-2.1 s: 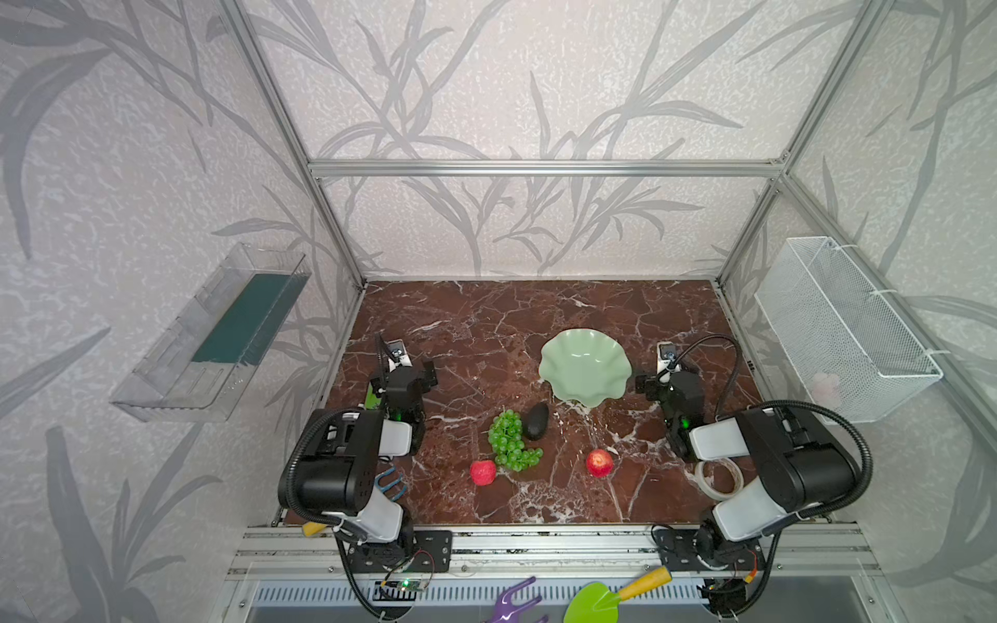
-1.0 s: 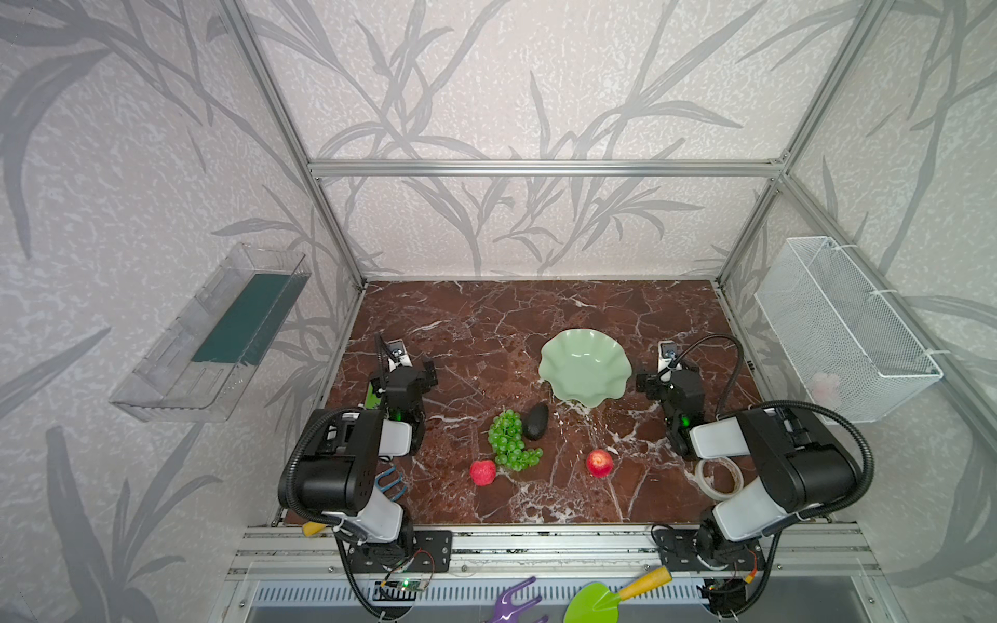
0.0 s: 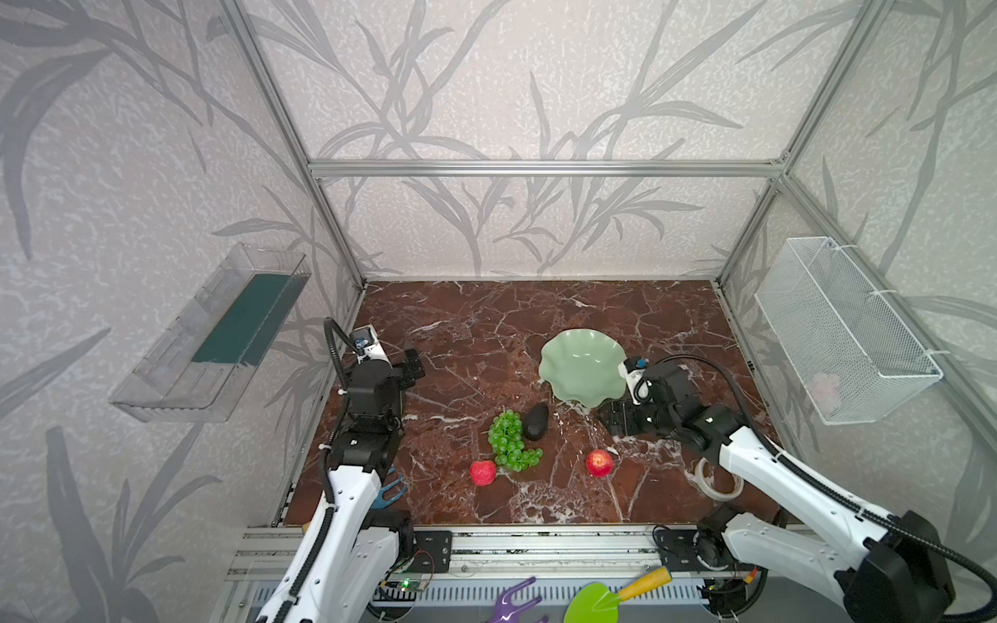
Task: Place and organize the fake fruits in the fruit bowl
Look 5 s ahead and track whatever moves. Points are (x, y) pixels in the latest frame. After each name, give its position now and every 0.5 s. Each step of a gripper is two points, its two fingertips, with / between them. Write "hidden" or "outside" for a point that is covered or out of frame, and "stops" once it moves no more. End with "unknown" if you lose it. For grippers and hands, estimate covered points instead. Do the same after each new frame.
red-yellow apple: (598, 463) (598, 463) hidden hidden hidden hidden hidden (565, 366) stops
robot's left gripper: (363, 355)/(406, 342) (366, 356)/(409, 344) (366, 357)/(410, 344) (368, 358)/(410, 345) (369, 360)/(412, 347) (370, 361)/(412, 349) (371, 363)/(413, 351) (389, 382)/(427, 372) (448, 436)/(480, 430) (461, 465)/(494, 463) (468, 468)/(499, 466)
robot's right gripper: (597, 413)/(624, 409) (585, 451)/(612, 446) (582, 466)/(608, 462) (581, 460)/(601, 454) (576, 398)/(596, 394) (563, 369)/(581, 366) (554, 367)/(576, 363) (565, 349)/(597, 344) (575, 348)/(608, 345) (581, 348)/(614, 346) (585, 353)/(619, 350)

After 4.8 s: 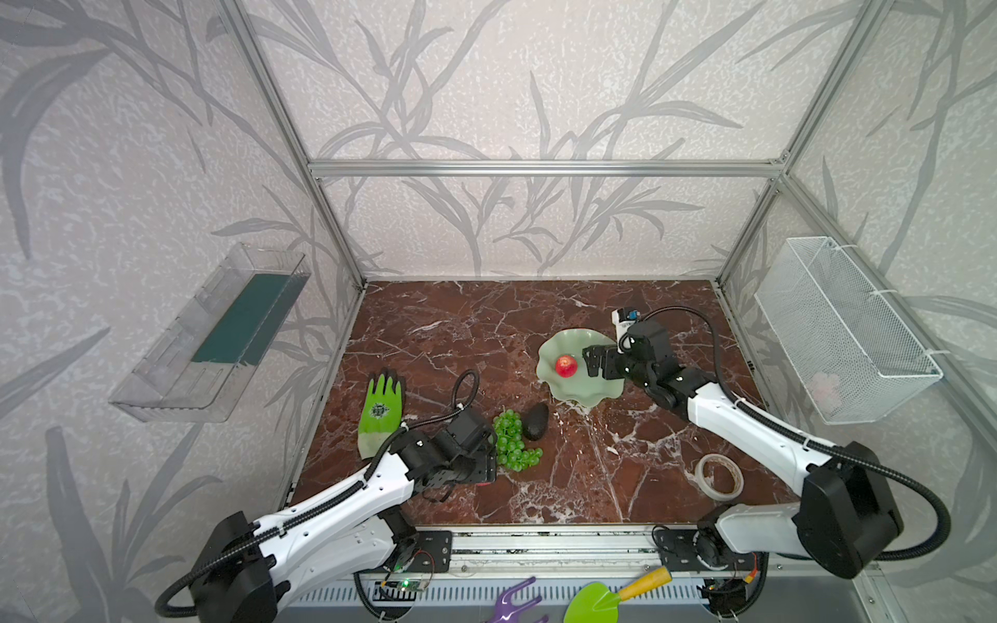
robot's left gripper: (465, 468)/(497, 466) (471, 470)/(497, 469) (472, 473)/(493, 473) (505, 402)/(525, 404) (568, 350)/(586, 356) (591, 346)/(607, 351) (583, 352)/(605, 358) (570, 326)/(599, 332) (447, 354)/(485, 351) (413, 388)/(454, 380) (415, 392)/(456, 386)
robot's right gripper: (585, 351)/(619, 348) (584, 351)/(619, 348) (585, 349)/(619, 347) (592, 353)/(626, 352) (620, 370)/(656, 370) (625, 391)/(660, 390) (622, 395)/(657, 393) (617, 389)/(650, 386) (550, 419)/(582, 408) (531, 418)/(564, 415) (521, 415)/(552, 415)

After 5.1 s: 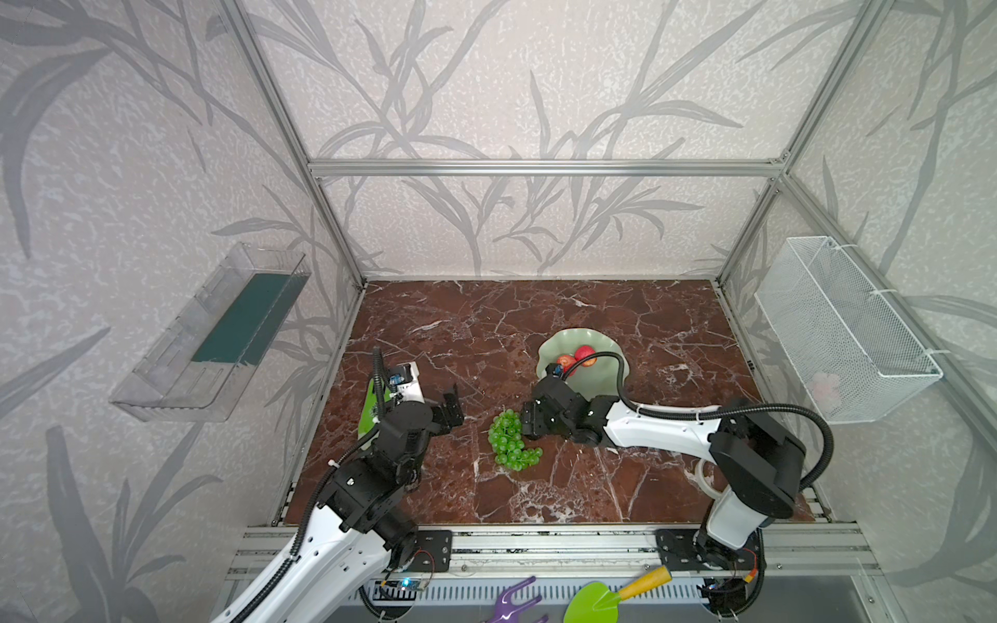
dark avocado: (536, 421) hidden hidden (601, 383) (590, 371) (585, 372) stops
robot's left gripper: (414, 393)/(456, 386) (412, 395)/(454, 389) (413, 398)/(454, 391) (420, 396)/(460, 388) (416, 399)/(455, 389) (415, 399)/(454, 389) (412, 399)/(452, 389) (404, 397)/(445, 389) (382, 408)/(425, 398) (377, 414)/(421, 404) (377, 414)/(420, 404)
robot's right gripper: (521, 416)/(551, 416) (527, 423)/(547, 423) (546, 447)/(566, 442) (596, 381)/(616, 382) (579, 375)/(597, 376) (572, 373)/(591, 375) (569, 365)/(595, 369) (537, 409)/(565, 392) (502, 458)/(529, 429) (491, 452)/(521, 429) (493, 450)/(516, 433)

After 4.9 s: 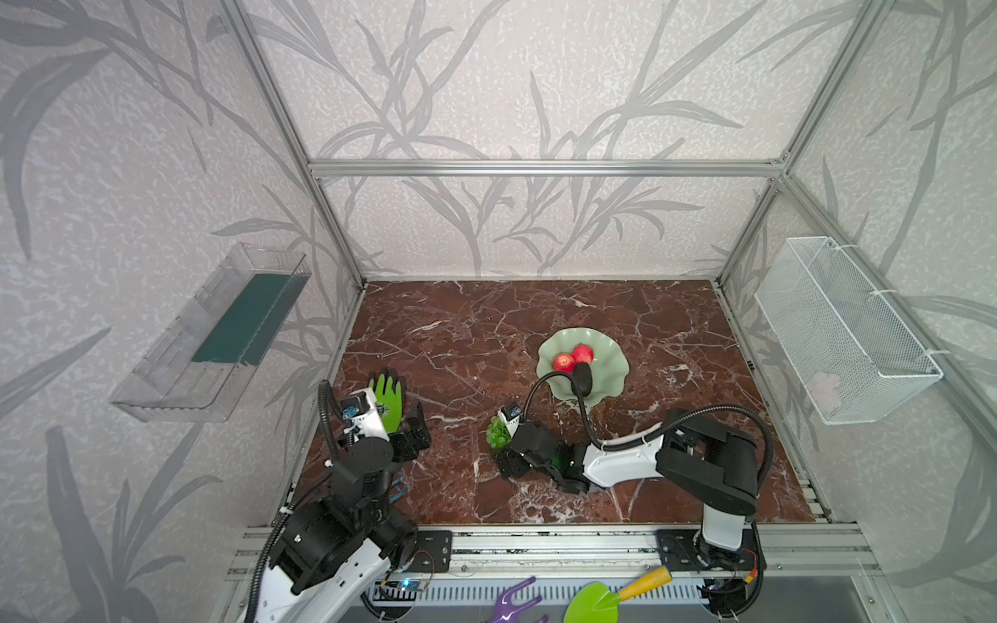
green grape bunch: (508, 442) (503, 436) (535, 425) (564, 420) (567, 422) (567, 422) (567, 422) hidden (561, 433) (562, 444) (564, 412)
robot's right gripper: (491, 452)/(518, 432) (498, 448)/(512, 438) (510, 409)/(523, 402) (562, 353)/(576, 351) (554, 391)/(585, 384) (544, 426)/(580, 427) (541, 421)/(577, 430) (535, 415)/(570, 427) (545, 427)/(563, 432) (539, 441)/(550, 442) (505, 430)/(514, 428)

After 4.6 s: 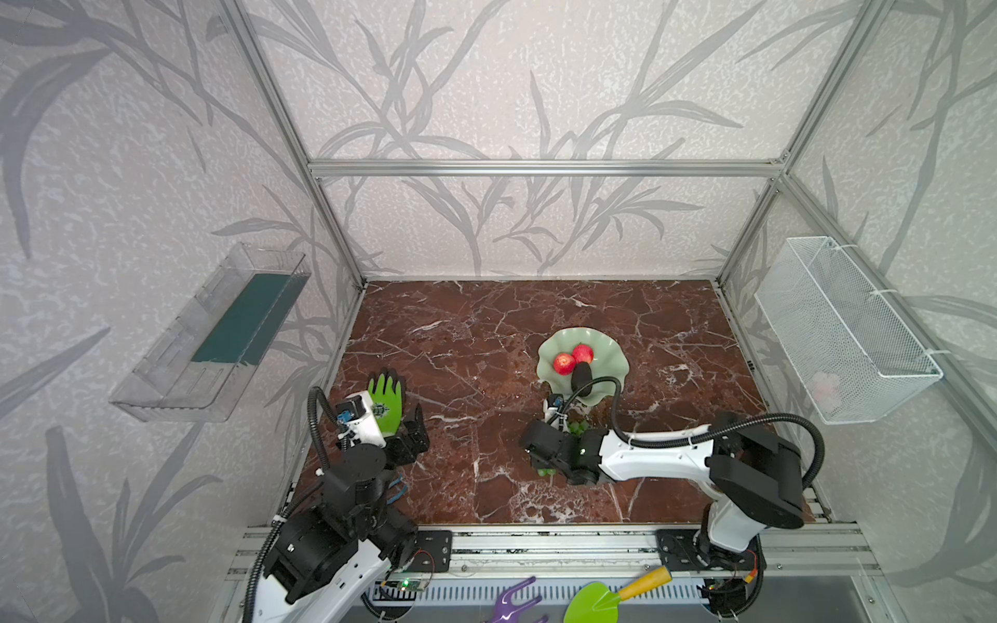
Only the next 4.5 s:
green grape bunch: (562, 445) (564, 407) (565, 368) (567, 329) (591, 355) (594, 374) stops
robot's left gripper: (377, 416)/(420, 406) (377, 416)/(420, 406) (377, 416)/(420, 406) (377, 416)/(420, 406) (377, 417)/(420, 406) (380, 416)/(423, 406) (384, 408)/(428, 400) (381, 378)/(426, 369) (370, 379)/(409, 366) (385, 369)/(422, 361)
robot's right gripper: (535, 444)/(546, 444) (503, 426)/(512, 424) (502, 383)/(512, 381) (553, 331)/(563, 331) (580, 360)/(590, 360) (581, 372)/(596, 372) (571, 367)/(605, 367) (628, 354)/(667, 353) (654, 372)/(693, 373) (641, 363)/(677, 360)

